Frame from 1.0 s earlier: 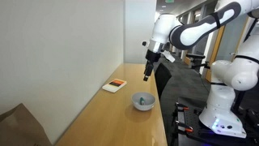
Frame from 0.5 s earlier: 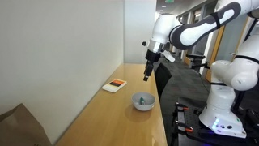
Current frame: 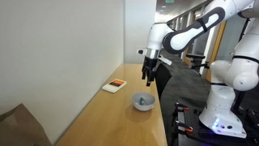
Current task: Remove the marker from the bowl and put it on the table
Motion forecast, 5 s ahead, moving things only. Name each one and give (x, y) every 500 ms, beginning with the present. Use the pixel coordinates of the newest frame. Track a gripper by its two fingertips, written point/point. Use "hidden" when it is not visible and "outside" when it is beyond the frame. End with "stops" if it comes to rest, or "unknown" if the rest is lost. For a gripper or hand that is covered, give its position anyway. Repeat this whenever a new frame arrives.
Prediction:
green-capped marker: (142, 103) (142, 103) (142, 103) (142, 103) (142, 103) (142, 103) (140, 99) (134, 96) (126, 104) (118, 106) (121, 113)
gripper: (143, 79)/(147, 85) (140, 91)/(148, 96) (137, 97)/(148, 100) (137, 98)/(149, 98) (138, 102)/(149, 103) (139, 105)/(144, 106) (139, 103)/(142, 103) (133, 95)/(136, 95) (124, 105)/(128, 106) (116, 105)/(120, 106) (112, 101)/(123, 105)

